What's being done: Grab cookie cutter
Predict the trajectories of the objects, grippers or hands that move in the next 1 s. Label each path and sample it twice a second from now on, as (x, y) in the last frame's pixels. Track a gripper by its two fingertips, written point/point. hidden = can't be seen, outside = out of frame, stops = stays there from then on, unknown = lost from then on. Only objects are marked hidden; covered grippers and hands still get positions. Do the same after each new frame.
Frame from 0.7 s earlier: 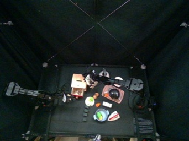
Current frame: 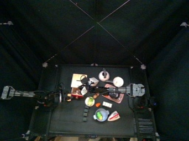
left gripper: (73, 98)/(72, 96) (71, 87)/(69, 84) (70, 88)/(69, 85)
right gripper: (79, 89)/(79, 86) (76, 93)/(77, 90) (77, 93)/(78, 90)

